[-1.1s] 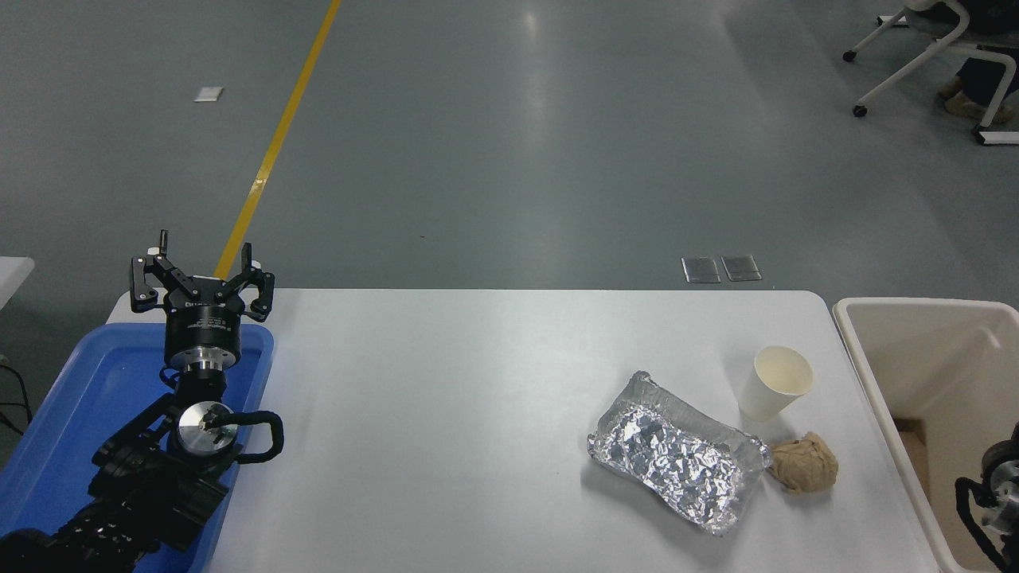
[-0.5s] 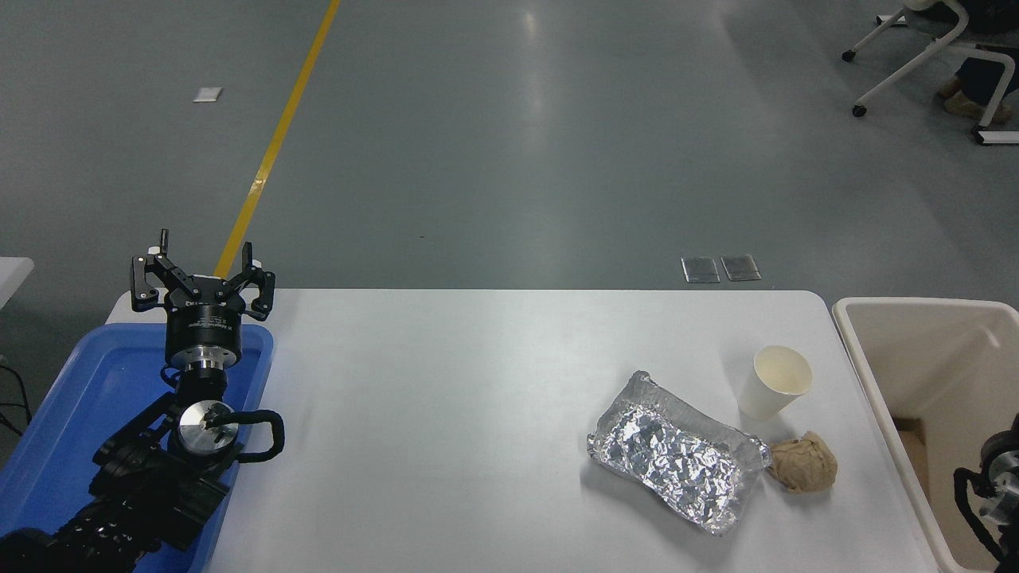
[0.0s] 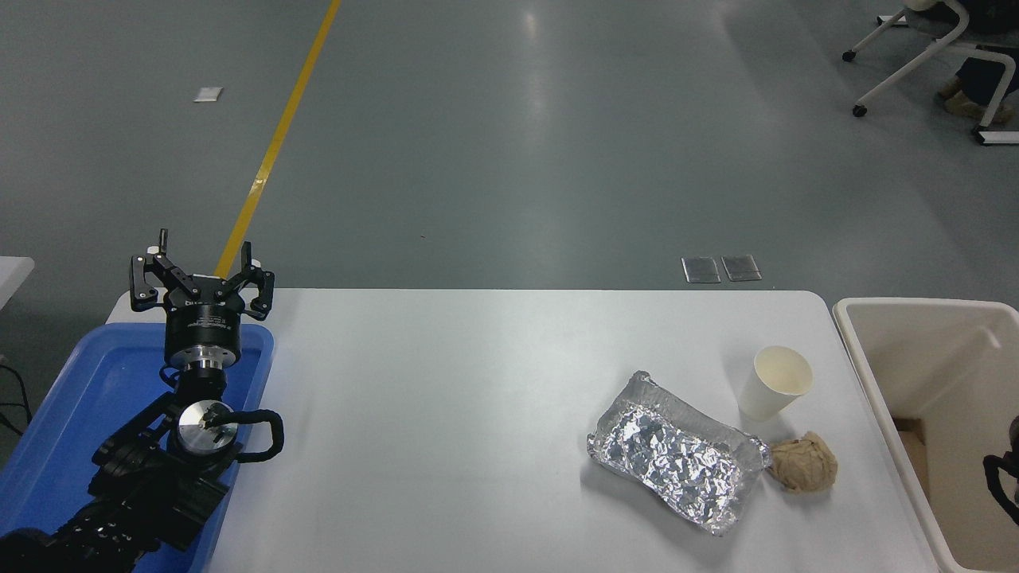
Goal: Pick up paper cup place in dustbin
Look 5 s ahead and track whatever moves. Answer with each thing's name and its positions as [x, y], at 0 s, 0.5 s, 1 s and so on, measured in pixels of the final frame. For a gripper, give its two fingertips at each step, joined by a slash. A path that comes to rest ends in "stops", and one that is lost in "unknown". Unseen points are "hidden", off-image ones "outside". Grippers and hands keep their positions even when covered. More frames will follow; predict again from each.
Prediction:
robot's right gripper: outside outside/[1012, 404] [939, 296]/[957, 354] [850, 238]/[885, 288] [750, 294]/[810, 315] [787, 350]/[858, 357] [802, 343]/[878, 352] [819, 341]/[886, 365] [791, 360]/[849, 387] [795, 392]/[795, 392] [793, 369]/[793, 369]

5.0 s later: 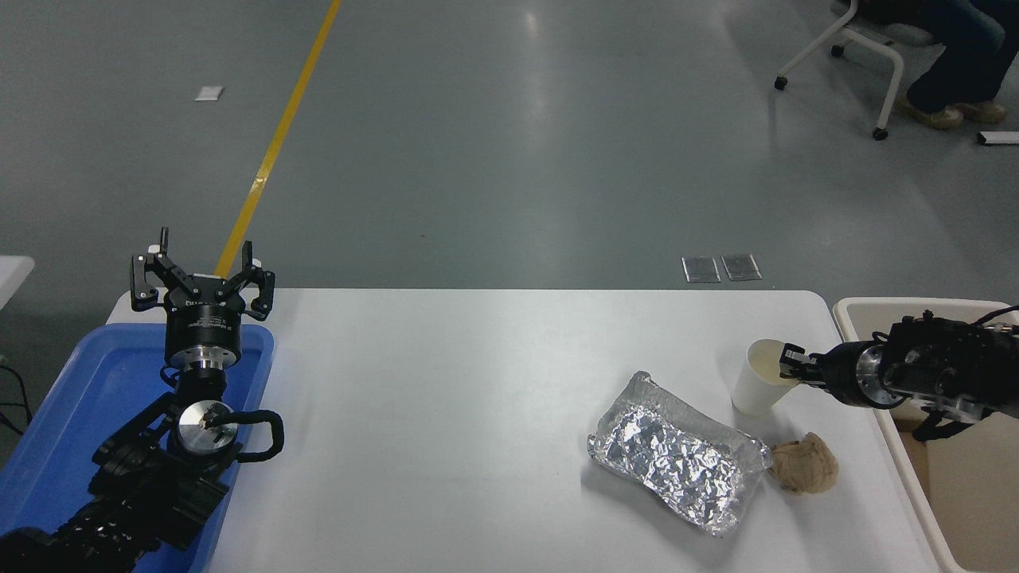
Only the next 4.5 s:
white paper cup: [766, 377] [794, 317] [836, 258] [892, 255] [963, 276] [983, 354] [1000, 442] hidden hidden hidden
robot's right gripper: [794, 369]/[794, 369] [829, 323]/[829, 323] [875, 260]/[875, 260] [949, 265]/[949, 265] [996, 291]/[996, 291] outside [1014, 446]/outside [1001, 422]/outside [943, 327]/[1005, 375] [835, 295]/[906, 333]

